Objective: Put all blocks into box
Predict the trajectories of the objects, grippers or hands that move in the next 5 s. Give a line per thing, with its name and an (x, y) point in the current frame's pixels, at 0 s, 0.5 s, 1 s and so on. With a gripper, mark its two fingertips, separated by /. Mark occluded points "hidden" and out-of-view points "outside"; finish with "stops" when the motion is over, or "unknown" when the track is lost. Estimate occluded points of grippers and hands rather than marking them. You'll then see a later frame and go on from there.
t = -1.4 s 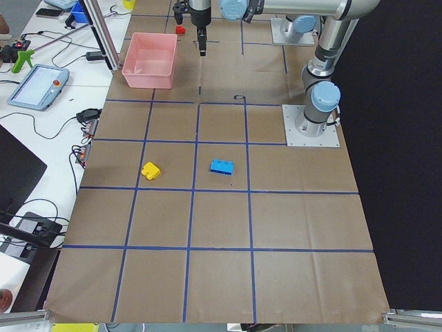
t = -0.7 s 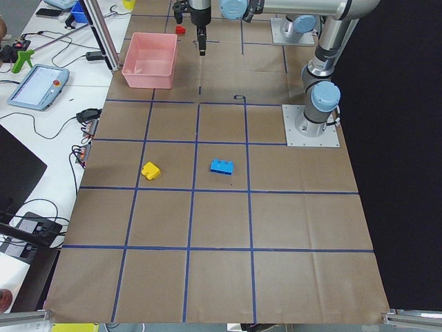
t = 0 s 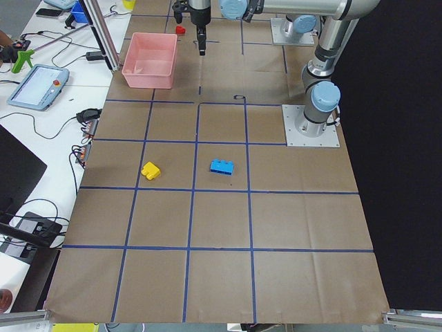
robot's left gripper: (203, 55)/(202, 41) (200, 67)/(201, 53) (200, 106)/(205, 88) (214, 139)/(220, 119) (216, 157)/(222, 138) (217, 165)/(221, 147) (215, 170)/(218, 153) (215, 173)/(219, 156) (216, 174)/(220, 157) (217, 172)/(219, 160) (214, 172)/(217, 161)
robot's right gripper: outside outside outside outside outside outside (228, 7)/outside (228, 12)/(229, 4) stops

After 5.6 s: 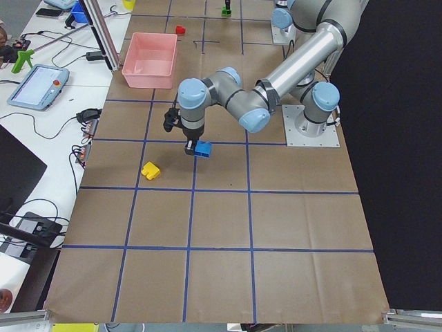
blue block: (200, 148) (179, 113) (159, 78) (146, 53) (152, 55) (152, 63) (153, 70) hidden hidden hidden (153, 74)
green block: (227, 12) hidden hidden hidden hidden hidden hidden hidden hidden hidden (161, 63)
robot's left gripper: (192, 153)/(196, 141) (163, 120)/(165, 108) (143, 80)/(143, 69) (144, 56)/(143, 47) (151, 59)/(150, 51) (148, 64)/(148, 54) (142, 57)/(140, 43) (135, 71)/(135, 54) (132, 109)/(137, 91) (137, 146)/(152, 129) (140, 157)/(156, 142)
robot's right gripper: (231, 14)/(231, 8) (230, 7)/(230, 2) outside outside outside outside outside (174, 10)/(177, 6) (159, 31)/(162, 28) (155, 36)/(160, 31) (159, 27)/(162, 21)

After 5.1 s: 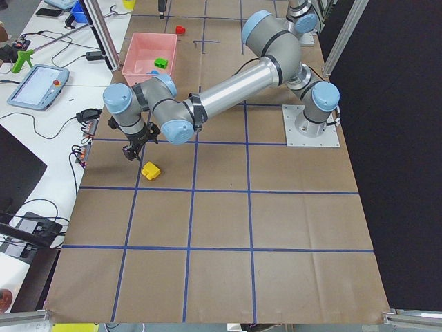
yellow block: (151, 171) (151, 171) (151, 171) (152, 171) (153, 170) (147, 164) (136, 154) (128, 127) (133, 104) (141, 81) (148, 62)
red block: (180, 30) (180, 30) (180, 30) (180, 30) (180, 30) (180, 30) (181, 29) (182, 20) (184, 14) (186, 9) (188, 6)
robot's left gripper: (140, 158)/(156, 142) (139, 164)/(154, 150) (141, 170)/(155, 157) (147, 175)/(160, 161) (148, 176)/(160, 163) (147, 174)/(156, 165) (132, 163)/(142, 153) (121, 132)/(131, 123) (129, 90)/(133, 81) (146, 65)/(146, 55) (151, 67)/(151, 58)
robot's right gripper: (162, 22)/(165, 15) (175, 6)/outside (178, 17)/(180, 8) (180, 29)/(182, 21) (180, 33)/(183, 25) (180, 34)/(182, 26) (181, 33)/(182, 29) (181, 23)/(182, 20) (185, 10)/(186, 6) stops

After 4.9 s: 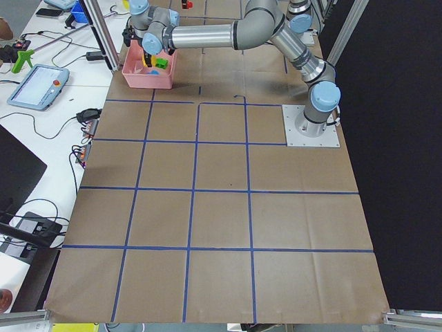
red block: (188, 5) (188, 10) hidden hidden hidden (161, 43) (159, 45) (162, 56) (166, 68) stops
robot's left gripper: (151, 66)/(151, 58) (150, 64)/(149, 51) (155, 57)/(155, 43) (175, 58)/(176, 44) (197, 54)/(198, 41) (203, 52)/(204, 38) stops
robot's right gripper: (187, 9)/(188, 5) (186, 13)/(187, 10) (184, 18)/(186, 15) (182, 27)/(184, 25) (167, 36)/(170, 34) (158, 46)/(161, 44) (155, 48)/(160, 44) (154, 47)/(161, 42) (157, 41)/(164, 35) (181, 22)/(185, 14) (213, 6)/outside

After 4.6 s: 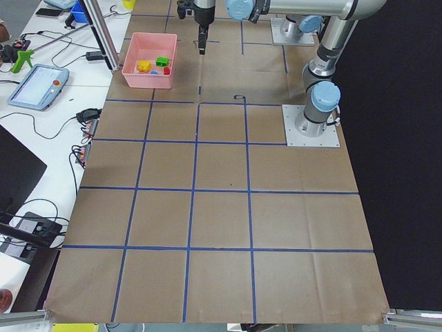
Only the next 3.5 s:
robot's right gripper: (187, 18)/(191, 9) (217, 4)/outside outside outside outside outside stops

